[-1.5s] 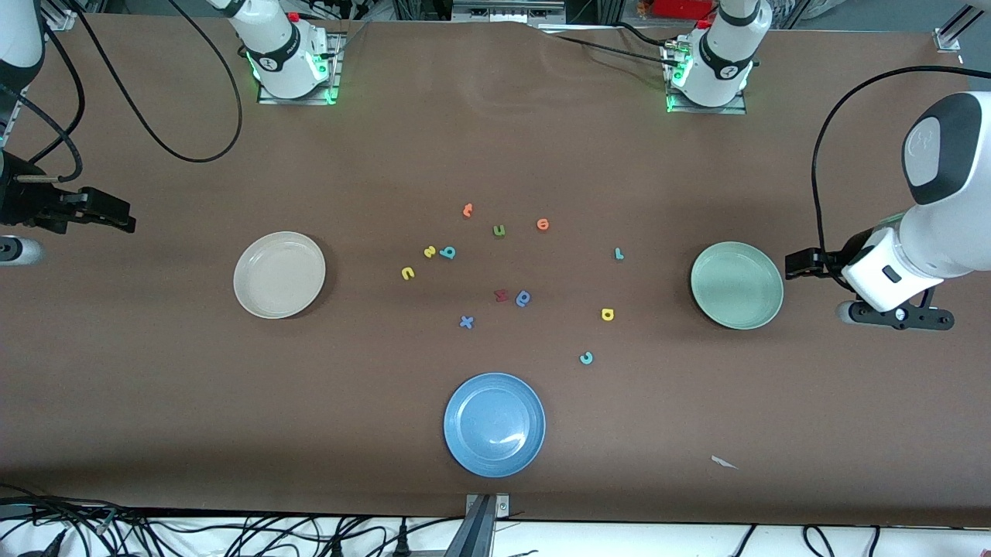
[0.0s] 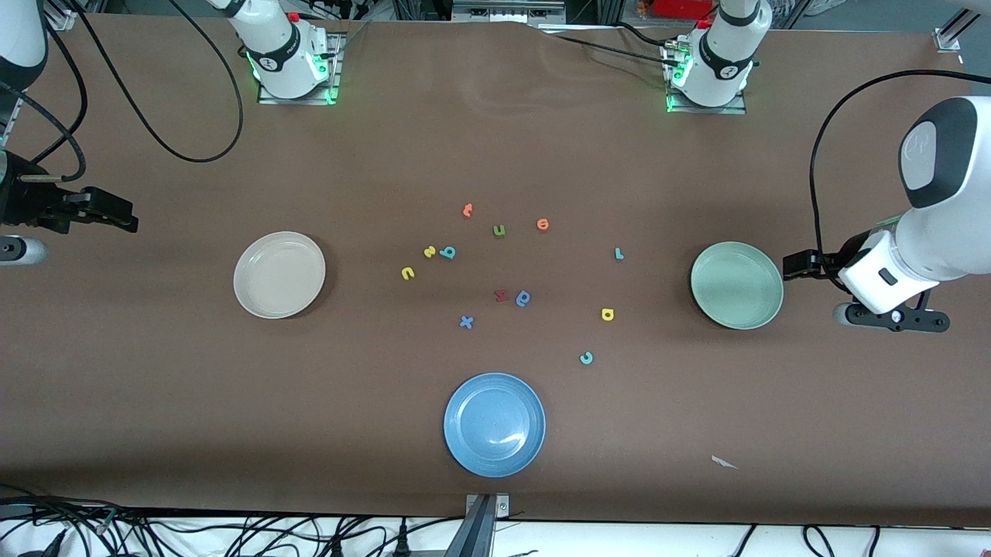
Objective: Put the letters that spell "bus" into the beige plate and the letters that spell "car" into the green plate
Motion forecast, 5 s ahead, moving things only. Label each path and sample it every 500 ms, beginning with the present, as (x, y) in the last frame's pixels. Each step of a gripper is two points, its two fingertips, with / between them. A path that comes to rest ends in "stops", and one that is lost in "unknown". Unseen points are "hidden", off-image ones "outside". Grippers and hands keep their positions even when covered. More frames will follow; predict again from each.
robot's right gripper: (73, 228)/(134, 227) (73, 228)/(134, 227) (73, 228)/(134, 226) (73, 228)/(134, 227) (73, 228)/(134, 227) (73, 228)/(135, 226) (74, 227)/(135, 226) (79, 230)/(140, 229) (84, 233)/(144, 231) (98, 236)/(158, 233) (104, 238)/(163, 235)

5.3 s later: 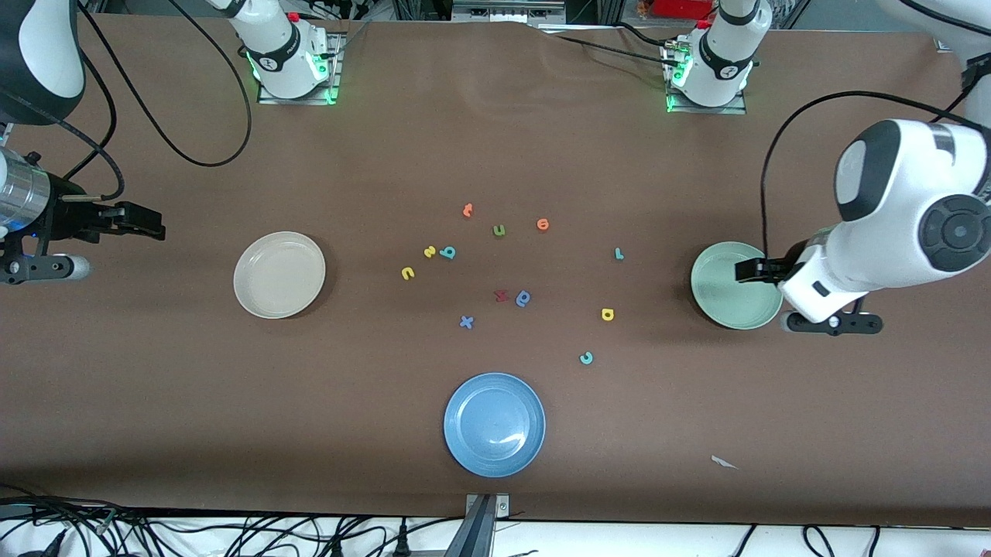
robot's left gripper: (741, 276)/(793, 277) (687, 277)/(734, 272) (638, 273)/(678, 262) (613, 269)/(651, 258) (606, 267)/(637, 258) (605, 261)/(629, 253) (607, 259)/(624, 254) (610, 258)/(619, 255) (615, 261)/(622, 259) (660, 258)/(667, 256) (723, 270)/(730, 269)
robot's right gripper: (102, 237)/(161, 234) (105, 237)/(164, 234) (90, 217)/(151, 214) (101, 208)/(161, 204) (182, 229)/(237, 225) (271, 253)/(320, 249) (312, 272)/(358, 270) (354, 272)/(398, 268) (372, 283)/(414, 275) (388, 276)/(427, 266) (389, 273)/(427, 262)

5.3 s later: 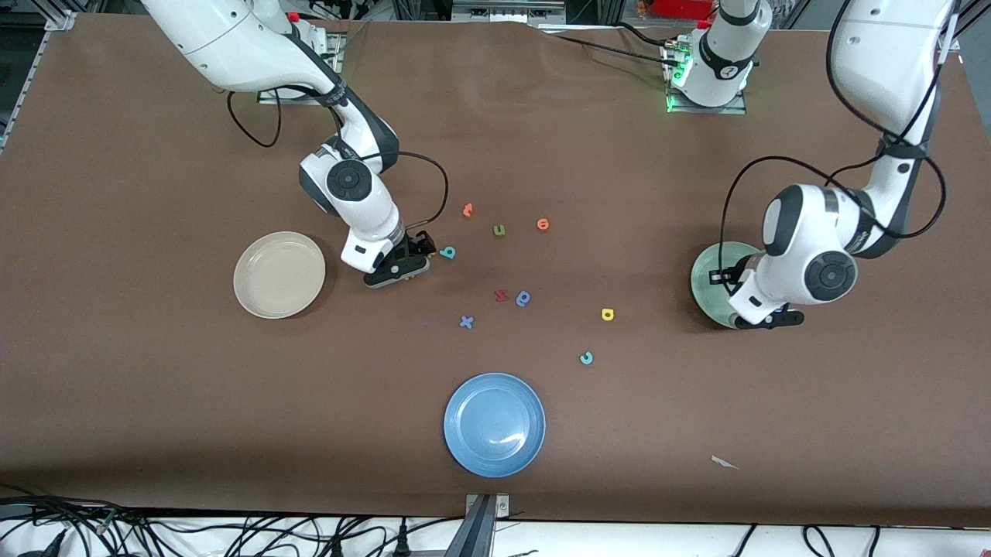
robot's left gripper: (719, 275)/(727, 274) (707, 280)/(730, 278) (667, 296)/(704, 284) (610, 307)/(640, 287) (600, 318)/(625, 299) (599, 319)/(620, 303) (598, 324)/(616, 309) (602, 322)/(614, 311) (603, 321)/(613, 313) (632, 311)/(644, 304) (712, 277)/(726, 274)
robot's right gripper: (388, 274)/(425, 261) (388, 276)/(424, 262) (390, 278)/(424, 264) (391, 281)/(423, 268) (394, 282)/(420, 271) (399, 281)/(418, 273) (404, 280)/(414, 276) (383, 286)/(394, 281) (310, 292)/(321, 288) (277, 279)/(289, 275) (239, 277)/(266, 267)

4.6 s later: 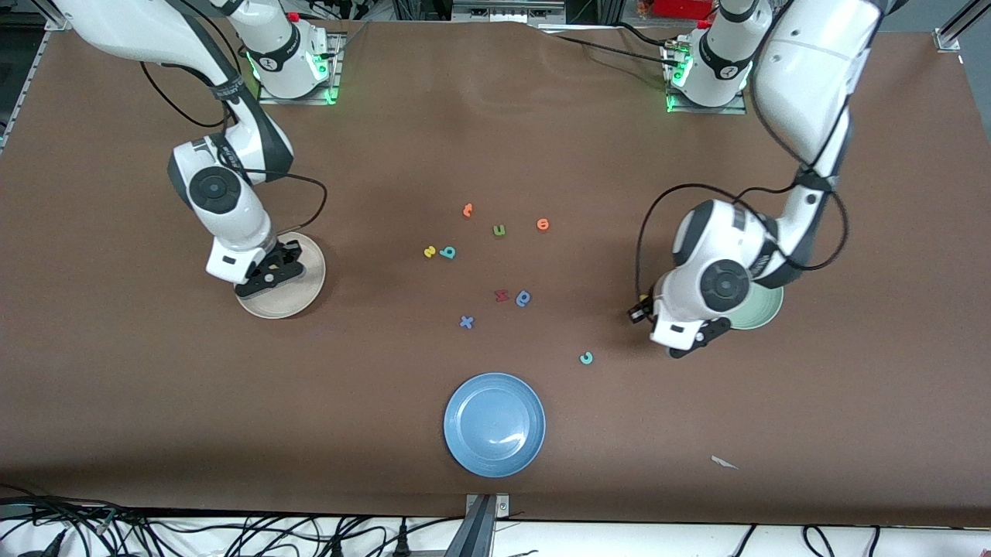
robot's left gripper: (641, 306)/(653, 300) (719, 276)/(733, 273) (731, 274)/(745, 273) (719, 283)/(747, 281) (679, 297)/(719, 282) (632, 330)/(661, 302) (610, 327)/(639, 299) (589, 327)/(619, 298) (584, 339)/(613, 313) (587, 351)/(616, 323) (578, 369)/(604, 341)
robot's right gripper: (272, 278)/(284, 274) (238, 278)/(268, 266) (268, 275)/(304, 262) (337, 262)/(373, 255) (393, 243)/(427, 246) (411, 244)/(443, 247) (407, 247)/(440, 249) (410, 246)/(442, 246) (411, 250)/(438, 248) (424, 252)/(452, 247) (417, 257)/(445, 251)

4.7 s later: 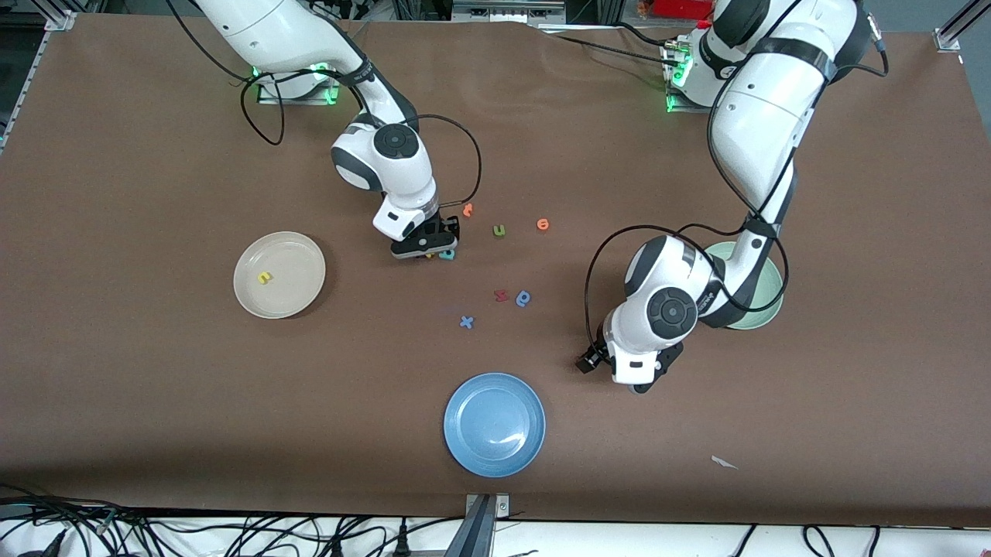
yellow letter s: (427, 254) (427, 254) (426, 255) (425, 256) (423, 259) (421, 262) (419, 265) stops
robot's left gripper: (582, 359)/(609, 331) (579, 370)/(603, 344) (579, 366)/(597, 346) (580, 368)/(596, 349) (584, 364)/(591, 356) (590, 363)/(598, 354) (653, 322)/(665, 316) (734, 290)/(746, 287) (738, 289)/(750, 287) (741, 292)/(780, 288) (775, 289)/(825, 284)

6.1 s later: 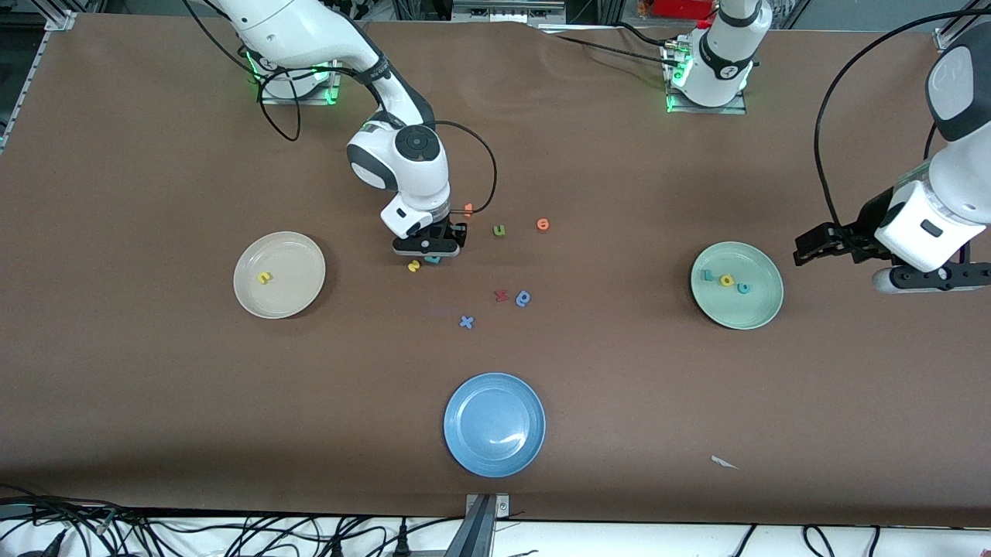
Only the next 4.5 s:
robot's right gripper: (423, 252)/(451, 253) (421, 257)/(448, 258) (420, 261)/(446, 262) (422, 262)/(445, 263) (423, 261)/(444, 262) (427, 261)/(442, 262) (423, 264)/(438, 265) (379, 270)/(395, 271) (306, 274)/(322, 273) (283, 269)/(305, 267)

